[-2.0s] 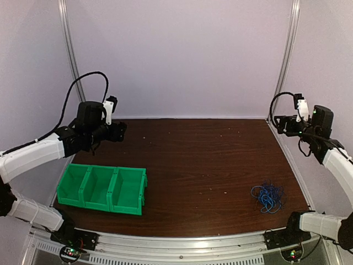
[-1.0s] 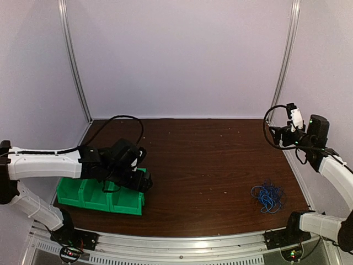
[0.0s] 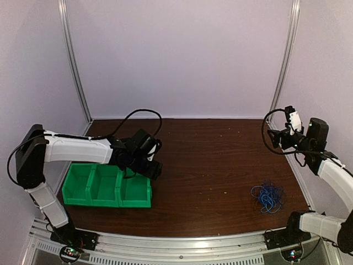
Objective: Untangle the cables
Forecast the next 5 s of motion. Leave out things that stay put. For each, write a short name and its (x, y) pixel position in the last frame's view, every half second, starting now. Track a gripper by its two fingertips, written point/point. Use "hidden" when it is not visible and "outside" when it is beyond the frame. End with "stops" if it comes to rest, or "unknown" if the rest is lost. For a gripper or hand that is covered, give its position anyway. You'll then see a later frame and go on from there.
green three-compartment bin: (107, 186) (136, 172) (156, 158) stops
dark blue cable: (269, 195) (269, 195) (269, 195) (266, 195) (255, 197) (243, 195) (243, 195) (243, 195) (243, 195) (239, 191) (233, 182)
light blue cable: (266, 199) (266, 199) (266, 199) (265, 200) (257, 201) (242, 200) (243, 200) (243, 200) (243, 200) (240, 196) (235, 191)
dark blue cable: (271, 194) (271, 194) (271, 194) (268, 194) (255, 196) (244, 195) (244, 195) (244, 195) (244, 195) (243, 193) (239, 190)
thin dark brown cable: (272, 198) (272, 198) (272, 198) (270, 198) (260, 198) (252, 198) (252, 198) (252, 198) (252, 198) (251, 198) (248, 198)
robot's left gripper: (147, 167)/(160, 173) (176, 151)/(186, 156) (190, 139)/(202, 145) (176, 124)/(191, 132) (155, 140)/(170, 149) (155, 153)/(168, 163) (194, 174)/(202, 183) (226, 182)/(233, 191) (232, 186)/(235, 189) (225, 184)/(225, 184) (219, 144)/(219, 144)
robot's right gripper: (268, 131)/(285, 124) (268, 131)/(286, 125) (268, 139)/(284, 128) (272, 195)/(275, 176) (242, 194)/(241, 188) (217, 180)/(214, 170) (244, 187)/(244, 180) (247, 180)/(249, 172) (248, 179)/(249, 171) (245, 177)/(247, 167) (231, 154)/(232, 141)

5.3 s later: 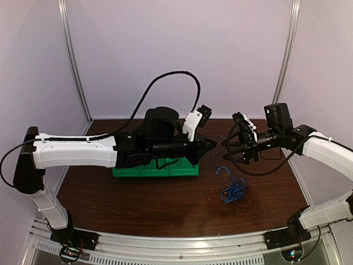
dark blue cable: (229, 178) (217, 161) (189, 129) (157, 95) (147, 101) (142, 125) (153, 142) (147, 135) (139, 111) (131, 89) (95, 80)
light blue cable: (232, 189) (230, 188) (222, 183) (213, 177) (217, 177) (212, 185) (208, 189) (214, 190) (230, 183) (249, 175) (251, 174)
dark blue cable: (237, 188) (236, 189) (231, 189) (225, 188) (228, 186) (226, 187) (223, 188) (223, 188) (238, 184) (259, 178) (264, 177)
thin dark brown cable: (245, 199) (245, 200) (234, 201) (222, 201) (223, 199) (221, 198) (221, 198) (222, 198) (238, 193) (260, 187) (266, 186)
robot's left gripper: (215, 143)/(215, 143) (201, 118)/(202, 118) (153, 51)/(153, 51) (113, 38)/(113, 38) (107, 58)/(107, 58) (134, 91)/(135, 91) (129, 98)/(129, 98) (122, 97)/(122, 97) (71, 48)/(71, 48) (93, 48)/(93, 48) (53, 10)/(53, 10)
robot's right gripper: (223, 157)/(222, 144) (215, 170)/(214, 166) (213, 180)/(213, 178) (218, 175)/(218, 175) (241, 165)/(241, 165) (237, 168)/(238, 161) (218, 202)/(214, 189) (209, 199)/(209, 197) (245, 183)/(245, 183) (252, 182)/(252, 182) (254, 182)/(254, 182)

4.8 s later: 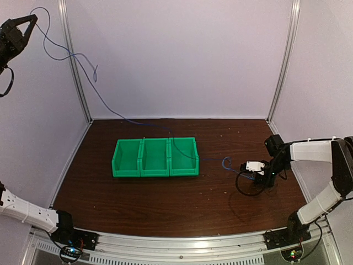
dark blue cable: (89, 79) (104, 83) (87, 63) (54, 78) (98, 109) (94, 99) (97, 91) (108, 74) (105, 62) (95, 55) (104, 66)
light blue cable: (253, 175) (247, 171) (251, 171) (265, 172) stops
robot's left gripper: (40, 16)/(40, 16) (56, 4)/(56, 3) outside (38, 3)/(38, 3) (85, 26)/(85, 26) (83, 18)/(83, 18) (93, 29)/(93, 29) (91, 2)/(91, 2) outside outside outside
robot's right gripper: (255, 183)/(255, 183) (253, 178)/(254, 178) (257, 179)/(257, 179) (254, 174)/(257, 167) (246, 167)/(249, 157) (245, 172)/(250, 162) stops

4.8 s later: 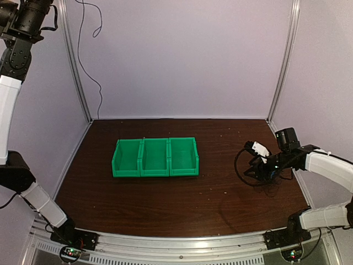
dark blue cable: (89, 51) (121, 82) (125, 121) (128, 153) (124, 154) (124, 154) (124, 155) (125, 157) stops
robot's left gripper: outside (104, 8)/(104, 8) (101, 69)/(102, 69) (119, 114)/(119, 114) (105, 97)/(105, 97) (113, 110)/(113, 110) (107, 115)/(107, 115) (117, 131)/(117, 131) (128, 140)/(128, 140) (109, 133)/(121, 134) (106, 151)/(113, 151)
robot's right gripper: (245, 174)/(250, 164) (222, 144)/(224, 133) (211, 162)/(212, 152) (229, 165)/(232, 154) (236, 168)/(238, 157) (237, 172)/(240, 161) (237, 172)/(240, 161) (237, 174)/(240, 164) (238, 178)/(242, 167) stops

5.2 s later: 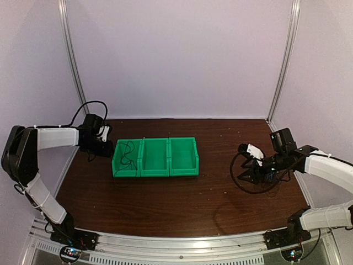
robot's left gripper: (108, 152)/(114, 153) (112, 151)/(112, 151) (111, 129)/(111, 129) (122, 151)/(126, 151) (121, 157)/(129, 159) (123, 178)/(134, 182) (131, 182)/(131, 182) (133, 172)/(137, 174) (133, 182)/(134, 182) (133, 163)/(133, 163) (132, 151)/(132, 151)

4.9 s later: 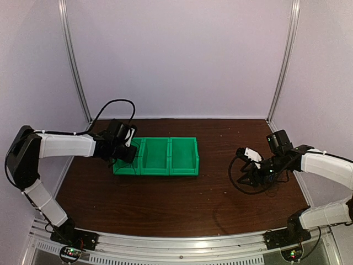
light blue cable: (266, 171) (266, 171) (266, 171) (266, 171) (266, 171) (265, 171) (265, 171) (265, 171) (265, 171) (261, 171) (255, 172)
dark blue cable: (269, 173) (269, 173) (269, 173) (269, 173) (269, 173) (269, 173) (269, 173) (269, 173) (269, 173) (264, 166) (253, 149)
robot's left gripper: (132, 153)/(132, 153) (107, 162)/(118, 161) (113, 183)/(118, 182) (118, 177)/(118, 177) (124, 156)/(125, 156) (119, 150)/(130, 151) (113, 140)/(127, 141) (116, 137)/(130, 139) (117, 137)/(130, 139) (126, 135)/(139, 137) (187, 136)/(197, 146)
robot's right gripper: (238, 182)/(241, 171) (238, 182)/(241, 172) (238, 184)/(241, 174) (238, 185)/(241, 174) (238, 185)/(241, 174) (252, 159)/(258, 152) (267, 165)/(271, 159) (266, 169)/(271, 163) (265, 169)/(267, 166) (265, 155)/(265, 155) (254, 128)/(254, 128)

